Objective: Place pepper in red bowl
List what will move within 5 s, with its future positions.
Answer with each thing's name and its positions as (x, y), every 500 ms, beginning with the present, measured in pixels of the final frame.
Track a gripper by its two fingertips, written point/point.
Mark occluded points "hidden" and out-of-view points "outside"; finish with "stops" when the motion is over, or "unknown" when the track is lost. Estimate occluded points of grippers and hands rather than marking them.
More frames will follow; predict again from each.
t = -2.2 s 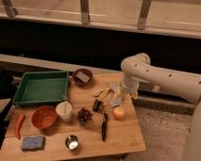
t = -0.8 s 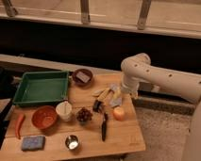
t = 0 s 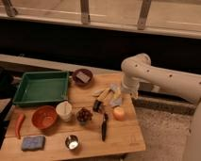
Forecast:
robot's right gripper: (117, 99)/(136, 97) (107, 97)/(125, 92) (82, 97)/(100, 87) (62, 104)/(81, 90) (62, 104)/(81, 90) (52, 105)/(70, 90) (31, 109)/(48, 92) (19, 116)/(36, 97) (20, 116)/(36, 97) (14, 117)/(30, 99) (9, 121)/(26, 102)

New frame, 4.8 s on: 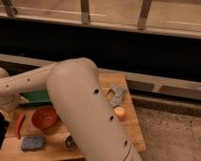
red chili pepper: (19, 125) (19, 125) (19, 125) (19, 125) (19, 125) (19, 125) (20, 126) (23, 122) (28, 115) (32, 108) (39, 110)
robot's right gripper: (12, 119)/(28, 101) (9, 122)/(25, 103) (10, 125)/(25, 106) (10, 129)/(25, 111) (8, 134)/(25, 116) (12, 134)/(27, 119) (19, 127)/(23, 123) (20, 124)/(21, 123) (18, 113)/(19, 112) (28, 104)/(29, 103) (38, 109)/(39, 108)

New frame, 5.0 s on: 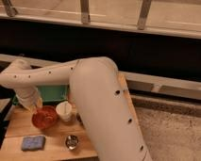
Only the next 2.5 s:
red chili pepper: (39, 110) (46, 120) stops
robot's right gripper: (38, 109)/(39, 108) (45, 118)/(46, 117) (41, 123)/(53, 113) (36, 126)/(55, 110) (36, 124)/(54, 108) (38, 111)/(56, 95)

